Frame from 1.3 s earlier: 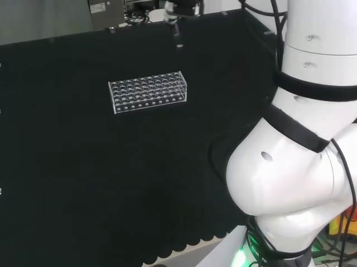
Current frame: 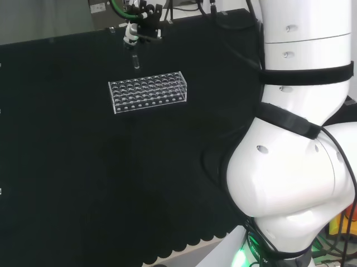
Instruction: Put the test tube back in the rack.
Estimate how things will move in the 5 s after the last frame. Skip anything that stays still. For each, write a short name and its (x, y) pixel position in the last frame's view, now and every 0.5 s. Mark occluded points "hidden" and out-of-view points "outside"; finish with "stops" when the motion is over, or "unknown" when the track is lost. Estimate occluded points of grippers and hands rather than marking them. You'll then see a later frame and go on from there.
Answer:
clear test tube: (134, 53) (127, 58) (122, 64) (120, 70) (120, 74) (120, 78) (122, 78) (122, 81) (122, 83) (122, 80) (121, 76)
robot's hand: (134, 42) (125, 49) (121, 52) (119, 58) (118, 60) (119, 64) (123, 67) (122, 70) (123, 77) (119, 69) (119, 51)

